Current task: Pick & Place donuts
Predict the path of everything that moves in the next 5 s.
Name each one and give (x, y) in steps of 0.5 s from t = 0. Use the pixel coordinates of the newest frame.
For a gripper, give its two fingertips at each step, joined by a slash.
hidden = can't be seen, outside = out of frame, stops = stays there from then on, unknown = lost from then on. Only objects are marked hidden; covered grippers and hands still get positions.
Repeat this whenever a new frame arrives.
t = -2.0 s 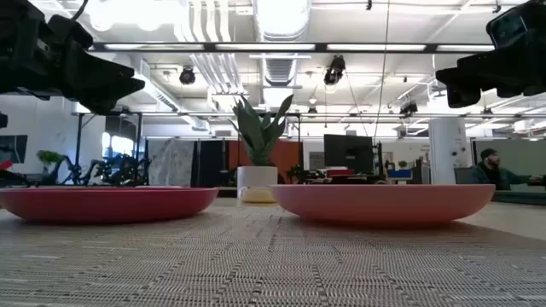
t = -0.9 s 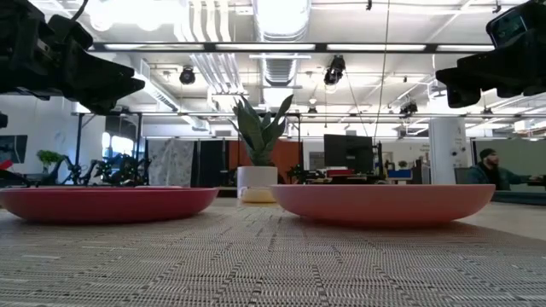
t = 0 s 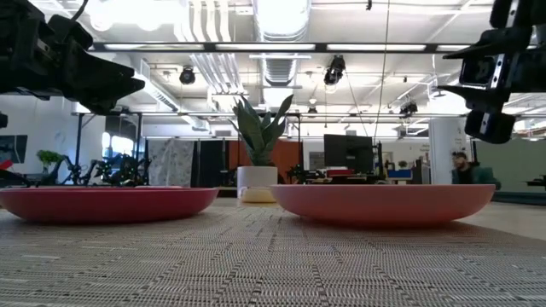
large chocolate-iced donut: hidden hidden hidden hidden hidden hidden (393, 117) (410, 154) (422, 187) (422, 192) (422, 192)
robot's right gripper: (442, 61)/(439, 86) (483, 100)/(490, 124) outside outside outside outside (453, 110)/(453, 110) (420, 174)/(420, 175) (406, 137)/(400, 149) (304, 99)/(320, 114) (268, 155)/(285, 163)

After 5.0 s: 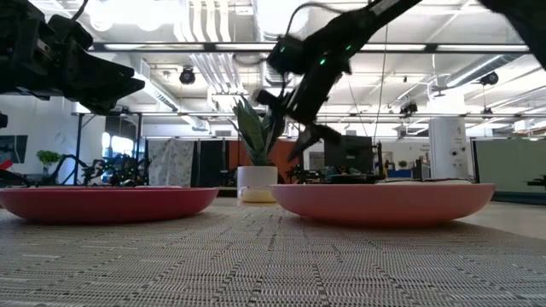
large white-iced donut: (259, 194) (259, 194) (259, 194) (264, 194) (280, 149) (347, 148) (351, 174) (352, 191) stops
robot's left gripper: (138, 95)/(130, 86) (138, 95)/(130, 86) (138, 95)/(130, 86) (138, 95)/(130, 86) (138, 95)/(130, 86) (138, 95)/(130, 86) (138, 95)/(130, 87) (138, 95)/(130, 86) (137, 96)/(134, 76) (144, 73)/(143, 55) (147, 138)/(157, 129)
robot's right gripper: (268, 155)/(285, 163) (262, 175)/(280, 180) (260, 189)/(278, 195) (270, 196)/(281, 199) (290, 151)/(290, 151) (350, 159)/(351, 160) (352, 175)/(364, 178) (338, 147)/(356, 155) (303, 117)/(322, 129) (297, 119)/(316, 130) (296, 119)/(314, 130)

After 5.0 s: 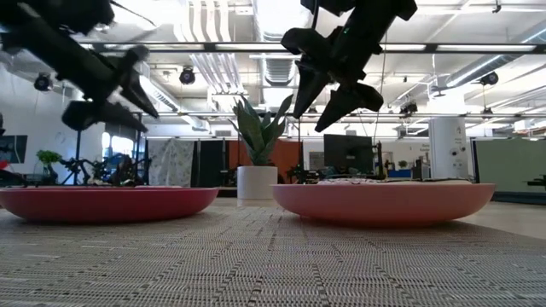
large pink-iced donut: (159, 194) (159, 194) (159, 194) (199, 181) (249, 164) (300, 147) (314, 154) (320, 166) (325, 177) stops
robot's left gripper: (147, 138)/(157, 129) (164, 171)/(172, 165) (153, 199)/(160, 195) (157, 195)/(158, 195) (220, 114)/(220, 114) (298, 128)/(298, 128) (326, 154)/(327, 152) (308, 147)/(312, 136) (265, 95)/(269, 87) (207, 62)/(211, 49) (180, 67)/(185, 52)
robot's right gripper: (296, 119)/(314, 130) (299, 120)/(318, 132) (300, 121)/(319, 133) (300, 118)/(319, 130) (318, 81)/(337, 93) (343, 72)/(362, 83) (360, 73)/(379, 82) (365, 82)/(383, 90) (439, 154)/(464, 155) (435, 189)/(462, 191) (430, 195)/(451, 198)

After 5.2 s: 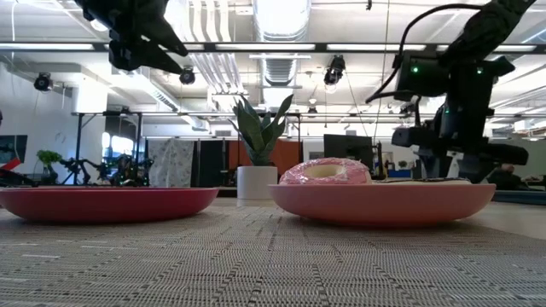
large chocolate-iced donut: (422, 192) (422, 192) (422, 192) (422, 192) (422, 192) (422, 192) (422, 192) (422, 192) (419, 192) (407, 192) (403, 192)
large pink-iced donut: (325, 177) (325, 177) (325, 177) (325, 177) (325, 177) (325, 177) (325, 177) (325, 177) (323, 177) (316, 177) (314, 177)
small pink-iced donut: hidden hidden (325, 146) (230, 142) (190, 160) hidden hidden hidden hidden hidden hidden
light pink plate: (382, 205) (382, 205) (382, 205) (382, 205) (382, 205) (382, 205) (382, 205) (382, 205) (379, 205) (368, 204) (365, 204)
dark red plate: (108, 205) (108, 205) (108, 205) (108, 205) (108, 205) (108, 205) (108, 205) (108, 205) (106, 205) (98, 205) (96, 205)
robot's left gripper: (178, 67)/(182, 53) (158, 71)/(162, 57) (119, 87)/(123, 75) (100, 76)/(104, 62) (98, 75)/(101, 62) (91, 80)/(92, 69) (89, 83)/(90, 71) (81, 102)/(82, 91) (93, 93)/(94, 80) stops
robot's right gripper: (436, 201)/(456, 204) (414, 195)/(418, 197) (328, 137)/(328, 137) (228, 145)/(228, 145) (181, 181)/(182, 182) (175, 177)/(195, 186) (276, 175)/(293, 173) (304, 187)/(317, 185) (299, 199)/(314, 200) (278, 201)/(281, 202) (176, 127)/(177, 127)

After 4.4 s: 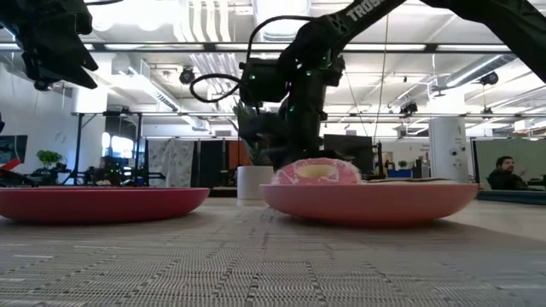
small red-iced donut: hidden hidden (129, 171) (153, 184) hidden hidden hidden hidden hidden hidden hidden
robot's left gripper: (92, 93)/(94, 80) (92, 93)/(94, 80) (90, 83)/(91, 69) (87, 84)/(87, 70) (87, 85)/(87, 71) (87, 85)/(87, 70) (91, 83)/(92, 69) (96, 83)/(99, 71) (96, 83)/(100, 72) (137, 20)/outside outside
robot's right gripper: (282, 205)/(291, 207) (198, 129)/(198, 129) (129, 161)/(130, 162) (142, 175)/(161, 187) (222, 158)/(239, 163) (323, 162)/(333, 159) (346, 171)/(358, 172) (361, 195)/(373, 196) (360, 197)/(361, 197) (264, 56)/(264, 56) outside

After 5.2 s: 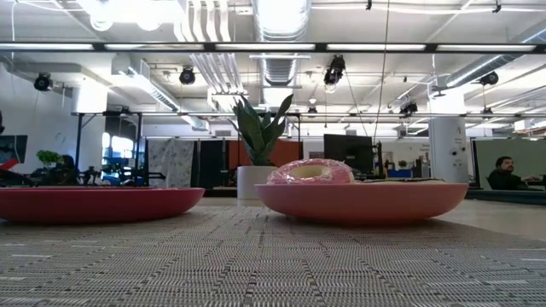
small cream-coloured donut: hidden hidden hidden hidden (239, 1) (253, 4) (261, 12) (257, 27) (249, 52) (243, 75) (247, 74)
robot's left gripper: outside outside outside outside (183, 21)/(179, 15) (191, 31)/(185, 30) (219, 27)/(212, 29) (230, 25)/(225, 27) (223, 19)/(222, 10) (222, 36)/(221, 30) (221, 53)/(222, 46)
robot's right gripper: outside outside outside outside outside (259, 10)/(259, 11) (265, 20)/(265, 20) (259, 37)/(259, 38) (249, 72)/(249, 72) (246, 81)/(246, 82) (251, 78)/(252, 78)

